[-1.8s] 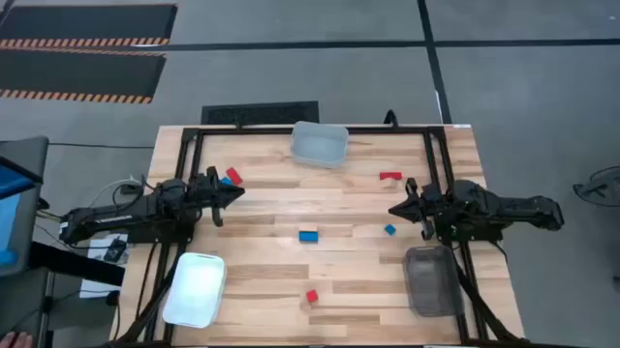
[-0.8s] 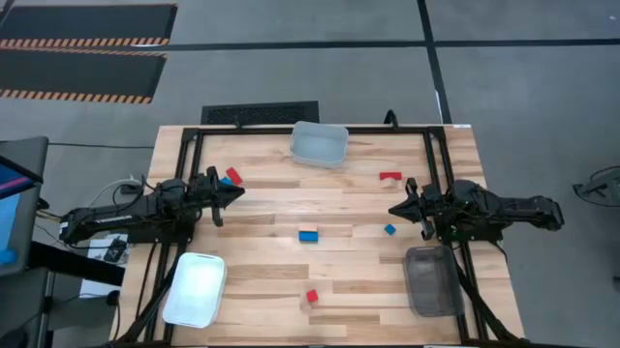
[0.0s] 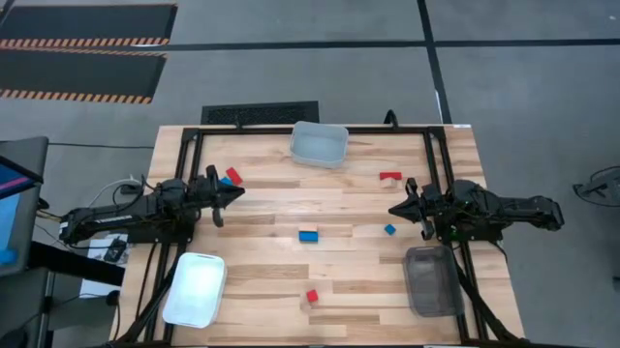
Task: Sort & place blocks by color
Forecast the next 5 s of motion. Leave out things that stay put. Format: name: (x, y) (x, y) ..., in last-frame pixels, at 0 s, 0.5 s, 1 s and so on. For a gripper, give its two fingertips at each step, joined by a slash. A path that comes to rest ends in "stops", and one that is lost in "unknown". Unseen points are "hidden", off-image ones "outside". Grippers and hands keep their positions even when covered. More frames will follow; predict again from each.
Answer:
robot's left gripper: (245, 190)/(245, 191) (245, 190)/(245, 191) (244, 186)/(244, 187) (238, 170)/(238, 171) (238, 168)/(242, 175) (238, 161)/(244, 168) (236, 160)/(243, 167) (237, 163)/(244, 170) (244, 175)/(249, 182) stops
robot's right gripper: (389, 212)/(389, 211) (389, 212)/(389, 211) (393, 200)/(393, 199) (397, 166)/(399, 162) (400, 156)/(408, 150) (391, 163)/(398, 157) (394, 157)/(403, 153) (361, 174)/(367, 167) (329, 215)/(332, 205) (319, 220)/(321, 208) (318, 213)/(321, 202)

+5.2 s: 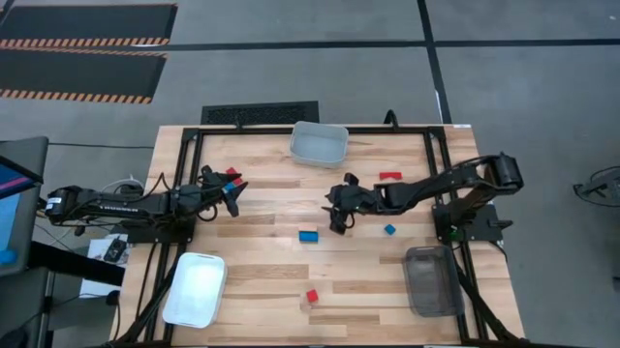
blue cylinder block: (228, 185) (228, 185) (228, 185) hidden hidden hidden hidden hidden hidden hidden (249, 173)
robot's left gripper: (242, 175)/(248, 182) (242, 175)/(248, 182) (229, 165)/(236, 169) (231, 166)/(239, 170) (228, 172)/(242, 178) (218, 185)/(233, 184) (221, 189)/(236, 188) (220, 191)/(235, 192) (223, 191)/(230, 192) (226, 190)/(234, 192) (239, 179)/(247, 182)
robot's right gripper: (322, 208)/(325, 197) (339, 193)/(344, 183) (356, 184)/(362, 174) (356, 186)/(362, 175) (361, 190)/(367, 178) (364, 195)/(369, 183) stops

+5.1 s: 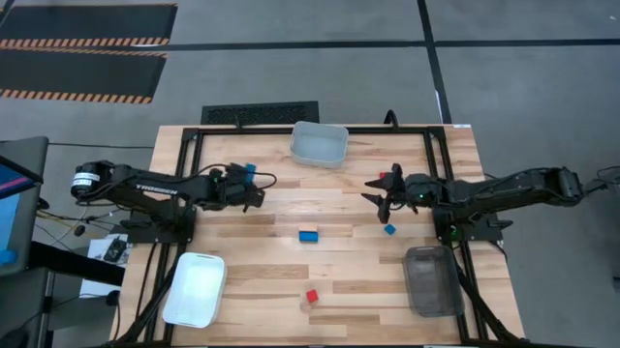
blue cylinder block: (249, 173) (277, 173) (295, 164) (311, 147) (319, 132) (318, 137) (317, 140) (316, 143) (316, 145) hidden hidden
robot's left gripper: (245, 178)/(253, 182) (278, 177)/(283, 184) (290, 164)/(294, 172) (306, 148)/(310, 155) (311, 132)/(315, 139) (309, 141)/(312, 148) (309, 141)/(313, 147) (310, 140)/(314, 147) (308, 134)/(315, 146) (326, 139)/(331, 151) (328, 159)/(332, 172)
robot's right gripper: (361, 195)/(365, 184) (359, 218)/(358, 208) (359, 191)/(361, 184) (359, 194)/(362, 187) (360, 194)/(362, 188) (361, 194)/(363, 188) (361, 194)/(363, 188) (361, 194)/(363, 188) (361, 193)/(363, 187) (361, 194)/(364, 188) (367, 193)/(370, 188)

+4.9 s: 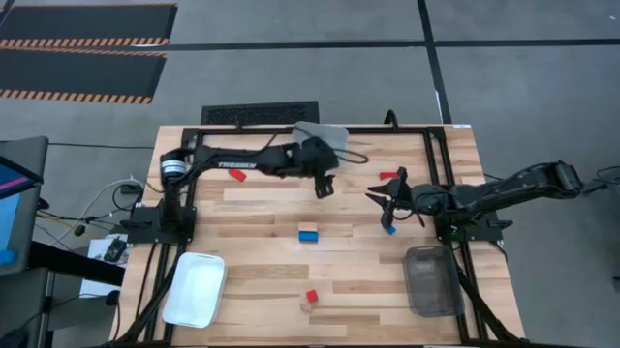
robot's left gripper: (330, 160)/(334, 173) (312, 183)/(315, 195) (315, 205)/(316, 218) (315, 198)/(317, 212) (317, 212)/(319, 226) (328, 235)/(328, 249) (349, 227)/(350, 244) (386, 217)/(385, 233) (401, 215)/(398, 229) (395, 218)/(392, 232) (392, 222)/(390, 234)
robot's right gripper: (365, 194)/(368, 189) (367, 195)/(369, 189) (362, 194)/(365, 188) (360, 198)/(362, 192) (364, 215)/(365, 212) (370, 222)/(371, 219) (370, 211)/(371, 208) (375, 212)/(377, 209) (382, 203)/(384, 200) stops

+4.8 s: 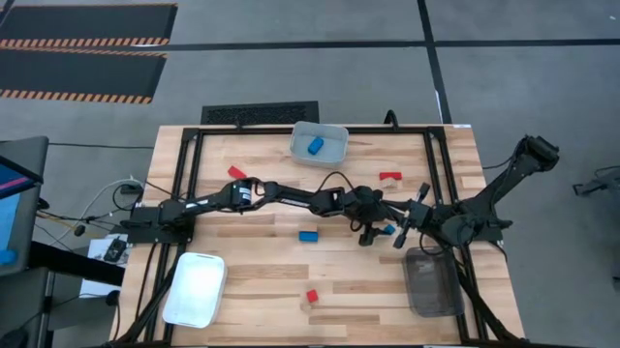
small blue cube: (389, 229) (391, 229) (392, 228) (387, 223) hidden hidden hidden (305, 133) (305, 137) stops
robot's left gripper: (393, 221)/(390, 234) (390, 225)/(388, 233) (389, 229)/(389, 229) (386, 227)/(386, 227) (370, 209)/(370, 209) (358, 206)/(358, 206) (327, 186)/(327, 186) (307, 145)/(307, 145) (301, 141)/(301, 141) stops
robot's right gripper: (381, 203)/(382, 200) (381, 203)/(382, 200) (381, 203)/(382, 200) (381, 206)/(383, 203) (383, 209)/(384, 206) (391, 213)/(392, 210) (392, 215)/(393, 212) (386, 205)/(388, 202) (379, 197)/(380, 194) stops

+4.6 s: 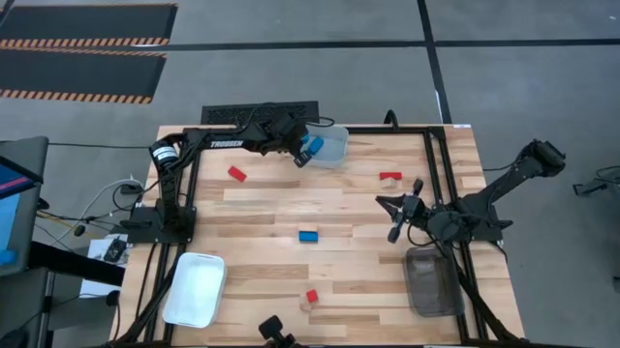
robot's left gripper: (301, 141)/(301, 141) (297, 138)/(301, 144) (305, 151)/(308, 158) (297, 175)/(300, 181) (303, 209)/(305, 218) (308, 228)/(310, 245) (306, 231)/(306, 248) (308, 232)/(307, 248) (312, 233)/(311, 246) stops
robot's right gripper: (376, 199)/(377, 196) (376, 201)/(377, 198) (374, 207)/(375, 204) (372, 215)/(373, 212) (370, 215)/(371, 212) (363, 218)/(364, 215) (358, 213)/(359, 210) stops

